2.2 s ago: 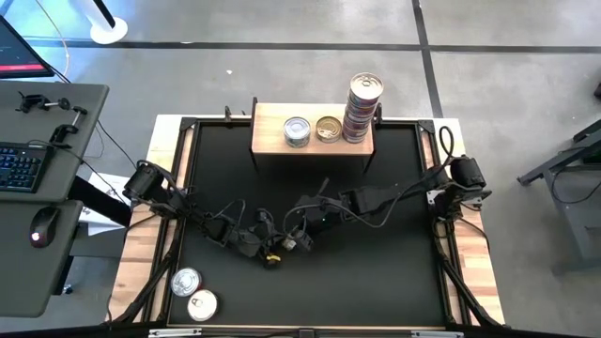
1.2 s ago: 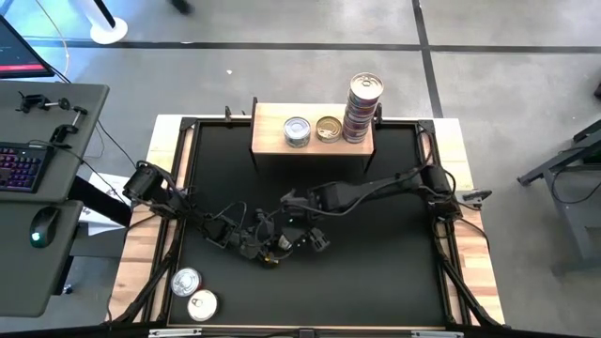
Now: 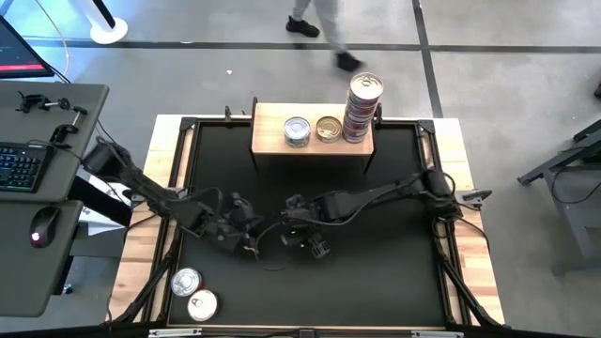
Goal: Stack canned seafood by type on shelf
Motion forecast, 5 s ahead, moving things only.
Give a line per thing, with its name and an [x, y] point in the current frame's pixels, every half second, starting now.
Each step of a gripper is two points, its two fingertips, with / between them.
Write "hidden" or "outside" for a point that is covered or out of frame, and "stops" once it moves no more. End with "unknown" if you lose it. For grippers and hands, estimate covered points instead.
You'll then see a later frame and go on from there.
gold can with green label: [290, 238] [285, 201] [281, 140] [307, 133] [325, 127] stops
left gripper: [257, 246]/[266, 219] [241, 243]/[260, 210] [234, 254]/[258, 221] [234, 254]/[258, 221] [234, 254]/[257, 220] [235, 252]/[256, 218] [235, 252]/[256, 218] [236, 252]/[255, 218] [227, 268]/[243, 238] [216, 289]/[227, 263] [205, 309]/[212, 288]
right gripper: [294, 246]/[283, 232] [290, 210]/[286, 192] [285, 150]/[288, 131] [307, 144]/[312, 123] [323, 138]/[328, 116] [325, 135]/[332, 113] [325, 136]/[333, 112] [325, 138]/[333, 112] [332, 168]/[338, 143] [341, 205]/[344, 182] [349, 242]/[350, 220]

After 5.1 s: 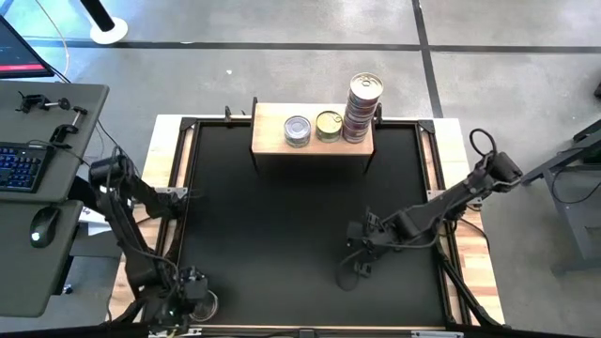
can with pink and blue label: [203, 305] [253, 283] [306, 248] [304, 246] [304, 247] [303, 246] [300, 245] [302, 243] [302, 244] [302, 243] [296, 214]
left gripper: [203, 314]/[208, 293] [252, 293]/[256, 273] [304, 256]/[300, 239] [302, 254]/[298, 238] [302, 255]/[298, 239] [288, 256]/[287, 238] [271, 258]/[273, 237] [251, 265]/[259, 243] stops
right gripper: [351, 250]/[351, 228] [369, 252]/[367, 228] [359, 262]/[359, 233] [316, 260]/[318, 229] [308, 259]/[311, 235] [306, 255]/[307, 236] [306, 252]/[304, 236] [309, 249]/[300, 234] [310, 250]/[297, 235] [309, 251]/[296, 236] [301, 224]/[293, 206]

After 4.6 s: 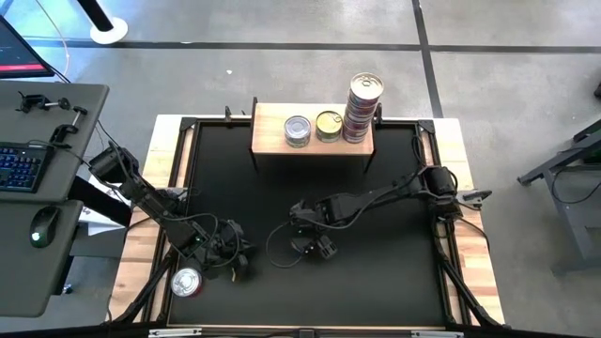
can with pink and blue label: [302, 243] [294, 207] [333, 136] [365, 79] stops
left gripper: [248, 269]/[257, 247] [247, 265]/[257, 242] [249, 261]/[258, 239] [250, 258]/[260, 236] [253, 260]/[262, 238] [257, 264]/[267, 243] [257, 266]/[269, 245] [257, 266]/[269, 246] [257, 267]/[269, 247] [253, 273]/[269, 253] [235, 283]/[258, 262]
right gripper: [309, 251]/[296, 236] [299, 217]/[292, 198] [334, 148]/[337, 128] [363, 92]/[374, 72] [363, 90]/[376, 70] [362, 88]/[373, 68] [362, 91]/[374, 68] [359, 95]/[376, 68] [359, 95]/[381, 69] [358, 107]/[382, 82] [358, 162]/[376, 137]

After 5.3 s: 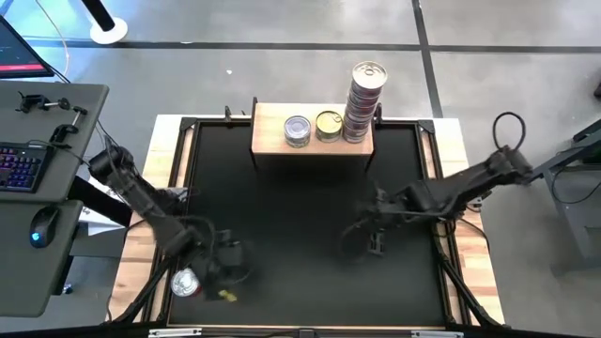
silver can with red label: [187, 283] hidden hidden [304, 242] [309, 240] [310, 239] [308, 240] [305, 243] [302, 244] stops
left gripper: [218, 286]/[243, 263] [183, 295]/[199, 272] [222, 292]/[237, 271] [286, 260]/[293, 239] [304, 251]/[306, 229] [308, 251]/[303, 230] [308, 252]/[301, 232] [301, 253]/[300, 235] [297, 253]/[299, 235] stops
right gripper: [362, 221]/[373, 194] [365, 236]/[371, 211] [367, 237]/[373, 213] [369, 244]/[376, 221] [367, 254]/[369, 231] [352, 248]/[353, 223] [334, 244]/[335, 220] [316, 252]/[314, 229] [308, 255]/[305, 233] stops

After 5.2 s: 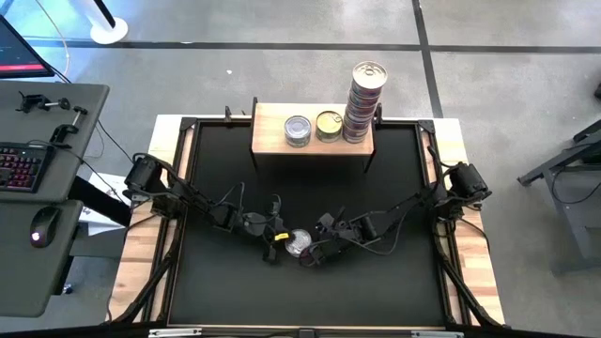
silver can with red label: [299, 243] [289, 244] [288, 244] [288, 244] [285, 243] [276, 226] [265, 166] [264, 145] [265, 143] [266, 142] [266, 136]
left gripper: [294, 250]/[295, 235] [288, 247]/[288, 236] [262, 237]/[265, 222] [256, 236]/[261, 218] stops
right gripper: [304, 255]/[302, 233] [297, 254]/[295, 235] [293, 253]/[290, 235] [291, 253]/[288, 235] [287, 253]/[285, 234] [278, 236]/[277, 216] [268, 177]/[269, 156] [265, 156]/[269, 136] [265, 154]/[270, 133] [266, 154]/[271, 132] [264, 152]/[273, 123]

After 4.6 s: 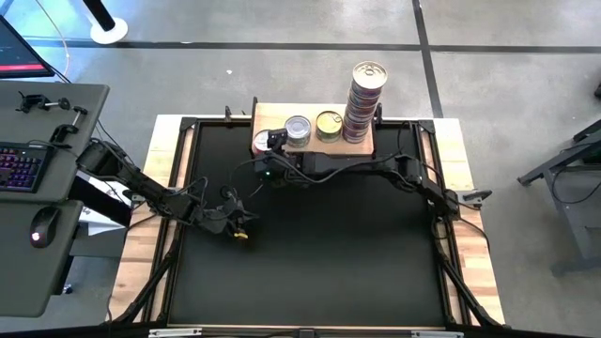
left gripper: [254, 236]/[260, 217] [254, 236]/[259, 217] [254, 236]/[259, 217] [269, 216]/[272, 213] [258, 205]/[260, 202] [246, 194]/[248, 192] [243, 189]/[244, 187] [242, 187]/[243, 185] [242, 187]/[243, 185] [241, 186]/[241, 183] [233, 179]/[233, 176]
right gripper: [266, 154]/[271, 132] [264, 151]/[273, 121] [273, 185]/[279, 157] [324, 223]/[325, 203] [337, 222]/[337, 208] [350, 221]/[350, 212] [360, 215]/[360, 210] [368, 209]/[368, 207] [370, 212]/[370, 210] [372, 211]/[372, 209] [378, 203]/[378, 201]

